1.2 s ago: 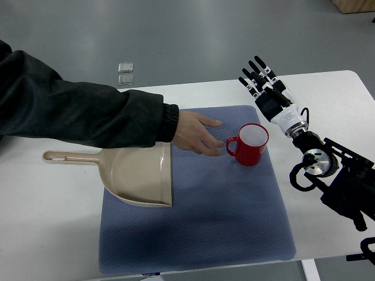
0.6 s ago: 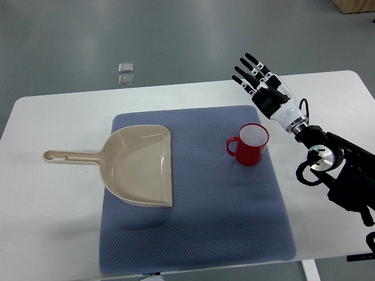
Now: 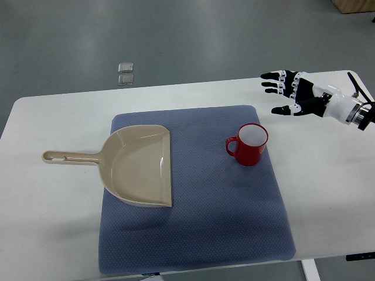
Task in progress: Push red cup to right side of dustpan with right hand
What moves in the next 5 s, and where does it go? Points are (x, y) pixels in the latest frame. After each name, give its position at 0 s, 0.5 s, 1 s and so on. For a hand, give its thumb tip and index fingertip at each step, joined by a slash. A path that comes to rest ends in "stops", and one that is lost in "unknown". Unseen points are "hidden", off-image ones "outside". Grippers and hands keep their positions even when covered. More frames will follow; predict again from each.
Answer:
red cup: (250, 145) (250, 145) (250, 145) (250, 145) (250, 145) (249, 145) (243, 147) (238, 148) (225, 151) (212, 154) (197, 158)
right robot hand: (272, 111)/(261, 76) (270, 139)/(255, 103) (260, 148)/(245, 113) (250, 153)/(237, 119) (248, 153)/(237, 120) (243, 154)/(234, 122) (236, 157)/(228, 124) (228, 160)/(221, 127) (215, 162)/(208, 129) (202, 165)/(195, 131) (188, 167)/(182, 133)

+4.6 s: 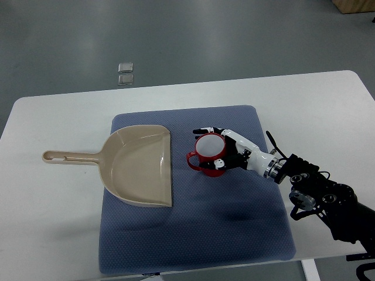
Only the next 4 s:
red cup: (209, 155) (194, 158) (188, 159) (189, 159) (191, 160) stops
right robot hand: (199, 165)/(193, 132) (186, 167)/(180, 133) (179, 167)/(173, 131) (179, 165)/(173, 129) (180, 166)/(175, 131) (181, 170)/(176, 136) (180, 172)/(176, 138) (182, 164)/(178, 130) (189, 146)/(187, 114)

